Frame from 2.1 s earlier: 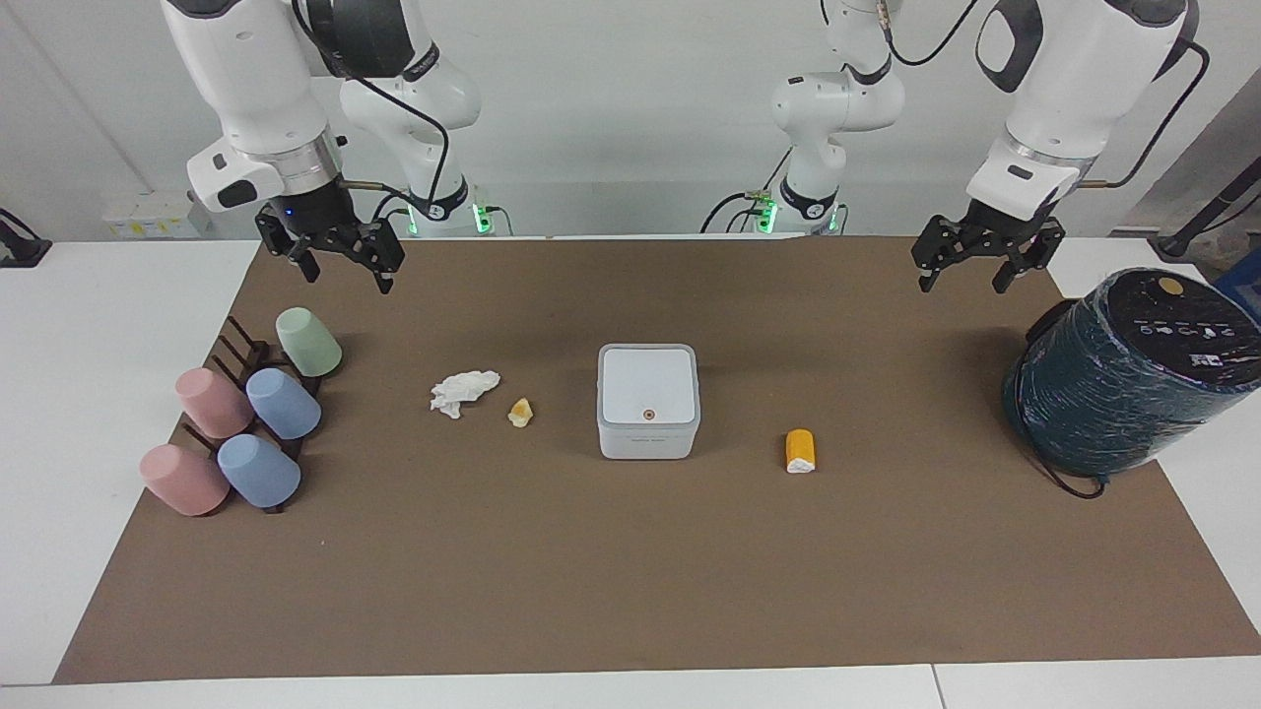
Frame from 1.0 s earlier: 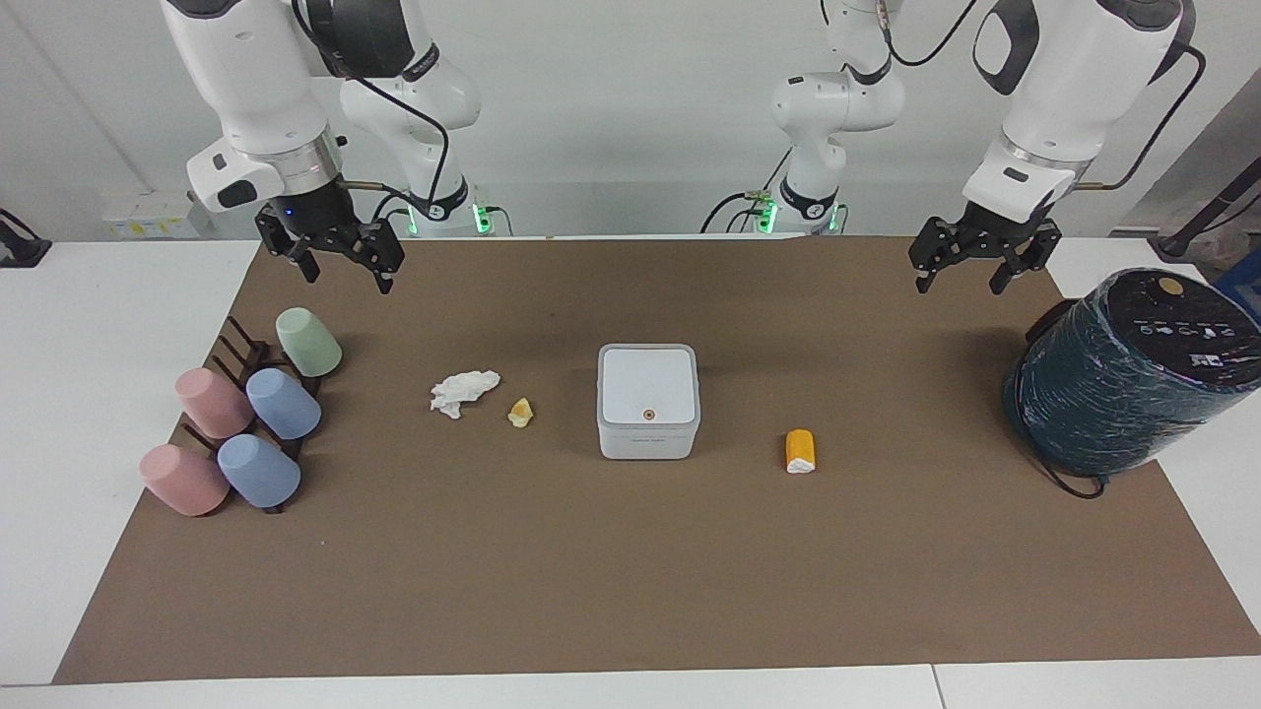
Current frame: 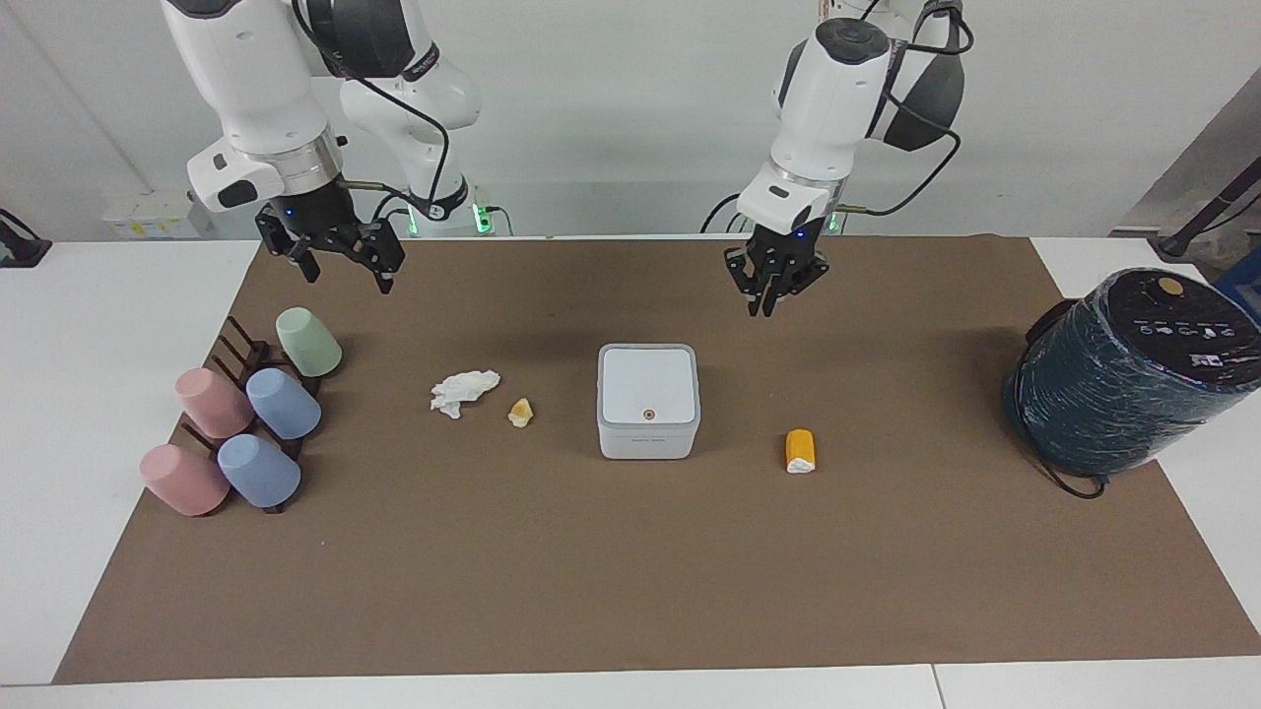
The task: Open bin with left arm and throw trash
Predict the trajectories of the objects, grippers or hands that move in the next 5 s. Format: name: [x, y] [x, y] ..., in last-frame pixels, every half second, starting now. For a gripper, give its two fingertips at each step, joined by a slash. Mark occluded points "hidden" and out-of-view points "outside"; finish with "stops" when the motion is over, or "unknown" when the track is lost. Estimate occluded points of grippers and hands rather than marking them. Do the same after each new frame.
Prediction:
robot's left gripper: [750, 313]/[763, 313] [671, 353]/[675, 353] [660, 376]/[660, 376] [644, 393]/[645, 393] [649, 383]/[650, 383] [715, 388]/[716, 388] [762, 412]/[779, 412] [779, 421]/[829, 427] [772, 443]/[821, 453] [773, 444]/[812, 453] [778, 449]/[801, 454]
robot's right gripper: [317, 277]/[385, 288] [317, 277]/[385, 288] [317, 277]/[385, 288] [317, 277]/[385, 288] [317, 277]/[384, 288] [330, 302]/[396, 311] [368, 330]/[427, 338] [415, 388]/[468, 391] [434, 401]/[462, 403] [446, 408]/[447, 408] [457, 408]/[457, 409]

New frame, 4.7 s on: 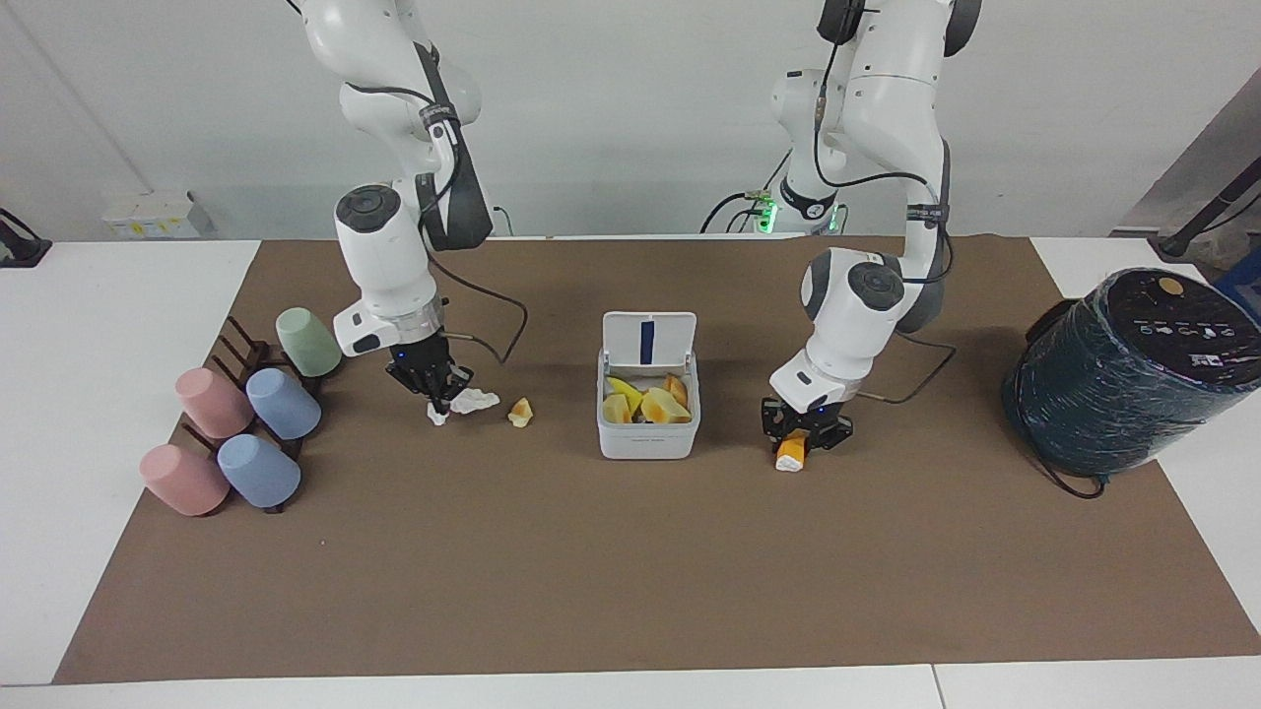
crumpled white tissue: [463, 404] [498, 402] [565, 401] [625, 401] [651, 403] stops
small yellow food scrap: [520, 412] [520, 412] [520, 412] [520, 412] [520, 412] [520, 412] [520, 412] [520, 412] [522, 414] [521, 418] [561, 411]
orange and white cylinder: [792, 451] [786, 451] [720, 419] [668, 393] stops
robot's left gripper: [777, 447]/[805, 453] [772, 447]/[796, 451] [704, 402]/[730, 404] [649, 385]/[689, 387] [675, 393]/[735, 392] [837, 404]/[898, 400] [926, 359]/[992, 352] [929, 293]/[997, 287] [921, 293]/[987, 287] [921, 295]/[987, 289] [919, 302]/[986, 298]
robot's right gripper: [443, 410]/[444, 411] [478, 411]/[479, 411] [554, 418]/[555, 418] [591, 407]/[598, 409] [563, 396]/[611, 411] [504, 418]/[558, 428] [491, 412]/[544, 417] [511, 416]/[536, 418] [522, 417]/[524, 417] [519, 421]/[521, 422] [592, 405]/[594, 405]

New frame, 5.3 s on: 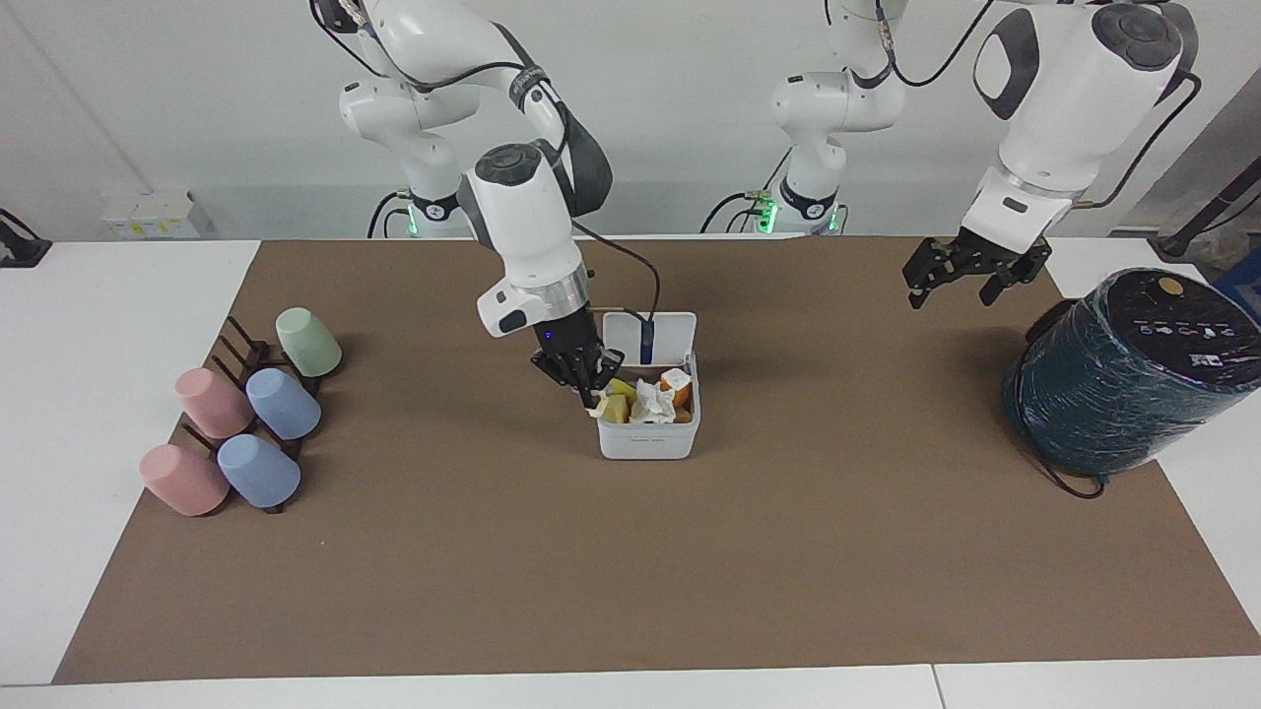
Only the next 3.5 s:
small yellow food scrap: [597, 404] [626, 410] stops
robot's right gripper: [622, 397]/[624, 398] [606, 391]/[648, 396] [524, 391]/[581, 401] [380, 346]/[444, 357] [336, 293]/[402, 303] [312, 271]/[380, 280] stops

